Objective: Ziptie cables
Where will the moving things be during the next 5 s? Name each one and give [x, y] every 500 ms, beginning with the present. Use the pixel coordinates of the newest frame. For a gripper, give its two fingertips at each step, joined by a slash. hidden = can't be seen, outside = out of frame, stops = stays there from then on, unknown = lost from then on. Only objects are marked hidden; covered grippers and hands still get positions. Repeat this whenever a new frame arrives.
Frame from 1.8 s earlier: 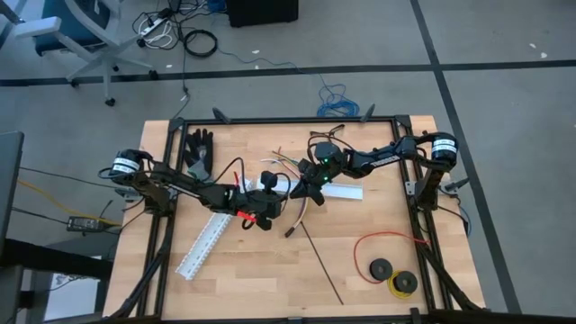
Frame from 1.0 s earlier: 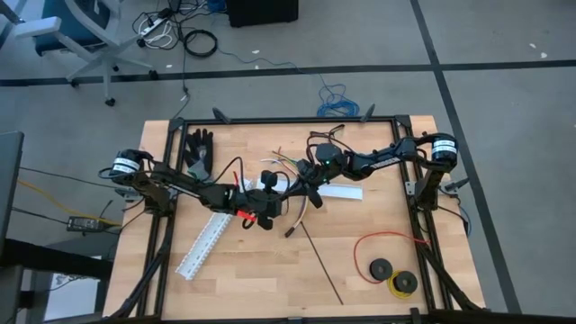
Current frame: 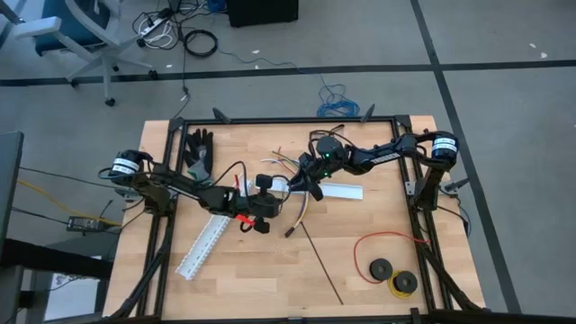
long black zip tie: [322, 263] [322, 263] [322, 263] [322, 263] [322, 263] [322, 263] [317, 264] [297, 266] [297, 266] [297, 266] [305, 262]
looped zip tie: [275, 206] hidden hidden [247, 217] stops
robot's left gripper: [282, 200]/[282, 200] [263, 213]/[263, 213] [251, 212]/[253, 219] [273, 199]/[275, 207] [281, 200]/[284, 208] [278, 221]/[282, 230] [274, 232]/[277, 240] stops
robot's right gripper: [289, 189]/[287, 184] [301, 171]/[300, 165] [307, 182]/[306, 177] [333, 190]/[334, 181] [334, 218]/[337, 209] [310, 237]/[312, 230] [302, 227]/[305, 221] [300, 229]/[303, 224] [292, 229]/[295, 223] [292, 240]/[294, 236] [313, 238]/[314, 236]

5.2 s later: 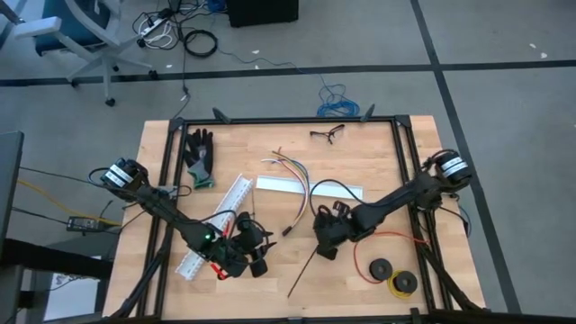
long black zip tie: [311, 259] [311, 259] [311, 259] [311, 259] hidden hidden [283, 234] [274, 222] [268, 218] stops
robot's left gripper: [273, 233]/[276, 242] [279, 233]/[282, 242] [314, 233]/[318, 241] [332, 223]/[336, 231] [331, 223]/[331, 224] [327, 213]/[327, 213] [305, 209]/[305, 209] [282, 190]/[282, 190] [280, 186]/[280, 186] [277, 191]/[277, 191] [282, 188]/[282, 188]
robot's right gripper: [321, 232]/[322, 230] [348, 221]/[350, 219] [375, 216]/[377, 214] [375, 215]/[376, 213] [372, 215]/[374, 213] [371, 221]/[373, 219] [352, 239]/[353, 237] [320, 221]/[320, 219] [302, 193]/[302, 191] [305, 190]/[305, 188] [295, 183]/[295, 183]

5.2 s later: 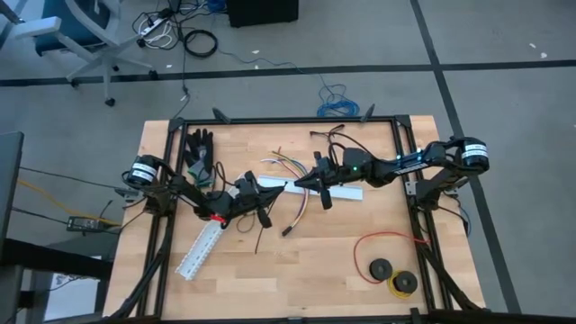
long black zip tie: [268, 217] [271, 215] [273, 214] [274, 212] [276, 211] [284, 213] [283, 215] [282, 217] [282, 219] [279, 213] [279, 202]
robot's left gripper: [283, 187]/[283, 187] [284, 186]/[284, 186] [289, 185]/[289, 185] [290, 184]/[290, 184] [291, 183]/[291, 183] [292, 183]/[293, 185] [298, 183]/[299, 185] [300, 184]/[300, 184] [299, 184]/[299, 184] [293, 180]/[293, 180] [289, 163]/[289, 163]
robot's right gripper: [295, 184]/[295, 183] [295, 184]/[294, 179] [292, 181]/[291, 175] [292, 181]/[291, 178] [292, 180]/[292, 180] [292, 183]/[292, 182] [293, 185]/[293, 185] [293, 186]/[293, 185] [294, 184]/[293, 180] [300, 184]/[298, 175] [298, 199]/[297, 193]

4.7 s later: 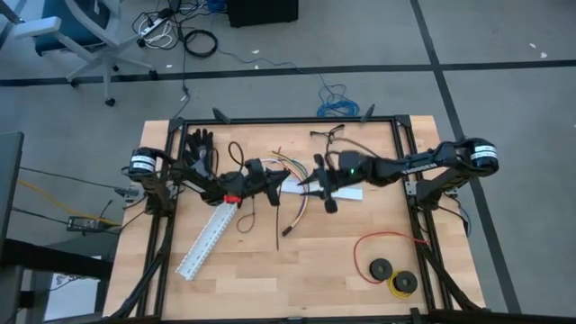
long black zip tie: [278, 208] [280, 198] [280, 196] [281, 195] [284, 194] [284, 194] [284, 195] [285, 197] [287, 201] [289, 205] [289, 206]
robot's left gripper: [290, 171]/[290, 171] [292, 162]/[292, 162] [291, 159]/[291, 159] [291, 159]/[291, 159] [295, 156]/[295, 156] [296, 159]/[296, 159] [296, 159]/[296, 159] [296, 160]/[296, 160] [300, 178]/[300, 178] [298, 192]/[298, 192] [296, 192]/[296, 192]
robot's right gripper: [300, 195]/[298, 187] [293, 204]/[291, 199] [282, 215]/[279, 214] [280, 221]/[277, 220] [280, 221]/[278, 220] [282, 218]/[281, 217] [282, 218]/[281, 218] [281, 215]/[281, 215] [288, 210]/[288, 210] [294, 215]/[294, 215] [296, 218]/[296, 218]

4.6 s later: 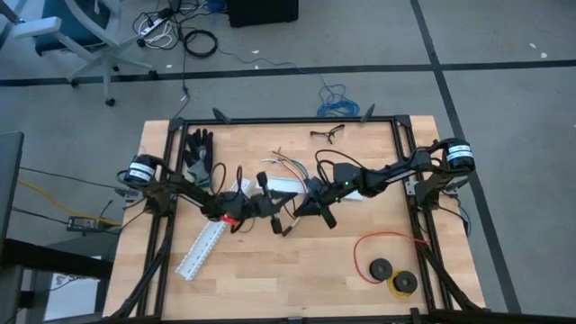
robot's left gripper: [297, 193]/[297, 193] [296, 193]/[296, 193] [296, 194]/[296, 194] [300, 197]/[300, 197] [300, 189]/[300, 189] [303, 197]/[303, 197] [303, 194]/[303, 194] [303, 199]/[303, 199] stops
robot's right gripper: [294, 216]/[294, 215] [296, 217]/[296, 217] [295, 215]/[295, 215] [295, 212]/[295, 212] [298, 222]/[298, 222] [297, 219]/[297, 219] [298, 220]/[298, 220] [298, 219]/[298, 219] [299, 222]/[299, 222] [298, 223]/[298, 223] [300, 227]/[300, 227]

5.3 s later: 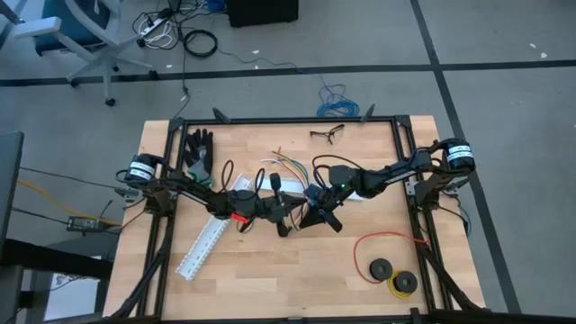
robot's right gripper: [300, 227]/[300, 227] [300, 226]/[300, 226] [300, 227]/[300, 227] [300, 227]/[300, 227] [300, 227]/[300, 227] [300, 228]/[300, 228] [300, 226]/[300, 226] [299, 226]/[299, 226] [297, 220]/[297, 220] [298, 215]/[298, 215] [301, 212]/[301, 212]

